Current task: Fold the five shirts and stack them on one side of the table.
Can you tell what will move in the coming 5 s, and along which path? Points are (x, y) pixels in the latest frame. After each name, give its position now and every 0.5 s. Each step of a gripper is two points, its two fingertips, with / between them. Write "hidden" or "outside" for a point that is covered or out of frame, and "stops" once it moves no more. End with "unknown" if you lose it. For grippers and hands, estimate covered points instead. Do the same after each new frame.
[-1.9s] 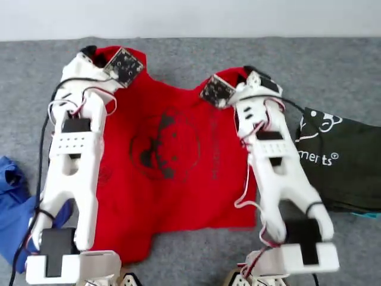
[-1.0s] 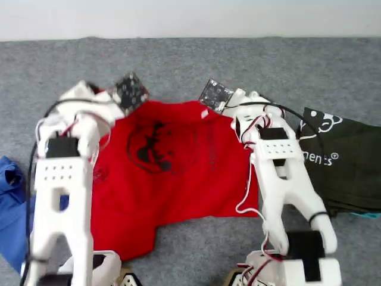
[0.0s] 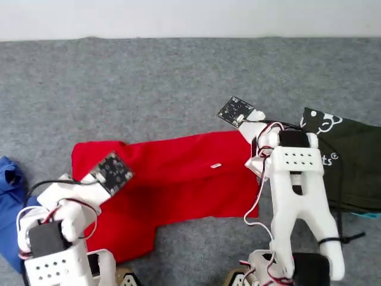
left gripper: (79, 188)/(76, 191) (75, 200)/(71, 203) (69, 199)/(62, 206) (57, 182)/(48, 194) (90, 189)/(78, 199) (116, 212)/(104, 221) (99, 201)/(87, 209) (91, 180)/(81, 186) (99, 165)/(90, 169) (93, 160)/(86, 163) (78, 159)/(69, 162)
right gripper: (261, 168)/(257, 171) (262, 182)/(258, 185) (270, 191)/(262, 196) (259, 163)/(248, 170) (244, 176)/(234, 183) (248, 202)/(238, 209) (248, 195)/(238, 202) (246, 173)/(236, 180) (246, 159)/(237, 165) (252, 151)/(242, 156) (238, 153)/(228, 160)

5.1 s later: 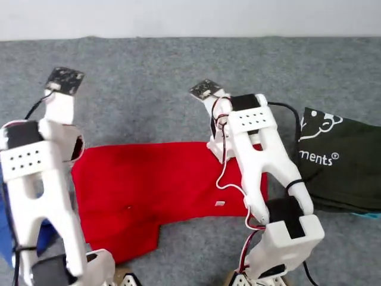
left gripper: (74, 159)/(65, 162) (55, 183)/(45, 186) (30, 200)/(20, 204) outside outside outside outside outside outside outside outside
right gripper: (235, 154)/(224, 161) (243, 150)/(233, 157) (231, 155)/(221, 161) (198, 175)/(191, 183) (165, 195)/(160, 205) (138, 211)/(134, 222) (135, 210)/(131, 222) (136, 203)/(131, 214) (137, 196)/(132, 207) (147, 185)/(142, 195) (141, 180)/(135, 189)

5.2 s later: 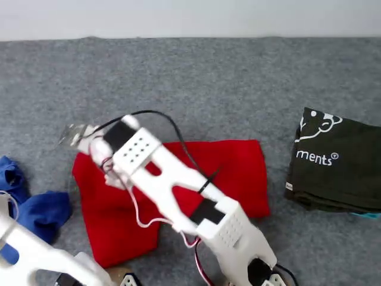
right gripper: (132, 179)/(127, 189) (121, 191)/(117, 200) (127, 181)/(123, 190) (135, 171)/(130, 179) (126, 161)/(120, 168) (149, 183)/(142, 191) (147, 196)/(141, 204) (153, 189)/(147, 197) (149, 201)/(143, 209) (138, 197)/(133, 207) (136, 227)/(132, 238)

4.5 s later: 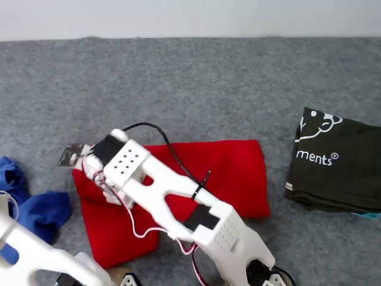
red T-shirt: (161, 189) (161, 189) (161, 189) (161, 190) (161, 190) (165, 185) (168, 180) (170, 178) (167, 182) stops
right gripper: (138, 197)/(133, 207) (136, 227)/(132, 238) (134, 249)/(130, 258) (133, 251)/(130, 257) (132, 238)/(130, 242) (130, 207)/(127, 211) (140, 187)/(137, 191) (141, 171)/(138, 175) (137, 183)/(133, 189) (125, 209)/(121, 217) (112, 241)/(108, 252)

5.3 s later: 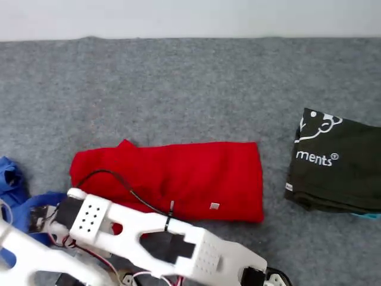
right gripper: (113, 246)/(110, 256) (119, 222)/(115, 231) (127, 193)/(123, 201) (134, 169)/(129, 176) (132, 172)/(126, 180) (123, 178)/(118, 186) (115, 168)/(110, 175) (133, 157)/(128, 164) (133, 162)/(129, 169) (117, 168)/(113, 176) (116, 165)/(112, 172)

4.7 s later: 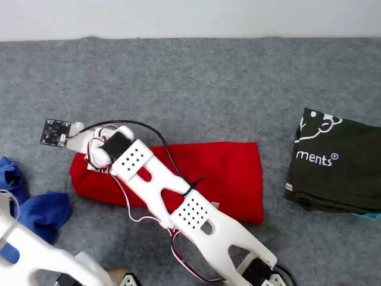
right gripper: (110, 167)/(106, 175) (120, 163)/(115, 171) (142, 170)/(136, 177) (152, 185)/(146, 193) (138, 187)/(133, 196) (155, 173)/(147, 181) (191, 160)/(182, 167) (231, 159)/(220, 164) (245, 167)/(232, 170) (243, 177)/(231, 180) (245, 181)/(238, 182)

